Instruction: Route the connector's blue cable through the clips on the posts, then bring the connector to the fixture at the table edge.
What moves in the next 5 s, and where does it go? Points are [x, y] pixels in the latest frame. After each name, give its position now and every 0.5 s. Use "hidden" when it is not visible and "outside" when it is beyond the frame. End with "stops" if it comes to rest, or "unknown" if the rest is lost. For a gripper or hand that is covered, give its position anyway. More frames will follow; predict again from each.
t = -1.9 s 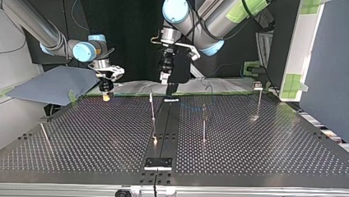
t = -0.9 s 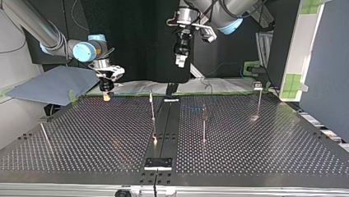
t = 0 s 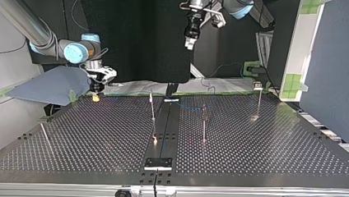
small black connector: [100, 96] [86, 102] [65, 104] [49, 105] [42, 105] [41, 108] [44, 110] [44, 111] [45, 113] [46, 114] [48, 115]
thin blue cable: [192, 108] [184, 106] [175, 102] [167, 99] [164, 98] stops
robot's left gripper: [188, 46] [196, 37] [197, 38] [197, 38] [196, 38] stops
robot's right gripper: [98, 97] [84, 103] [59, 108] [48, 104] [38, 105] [38, 107] [44, 111] [42, 113] [42, 113] [46, 114] [46, 116]

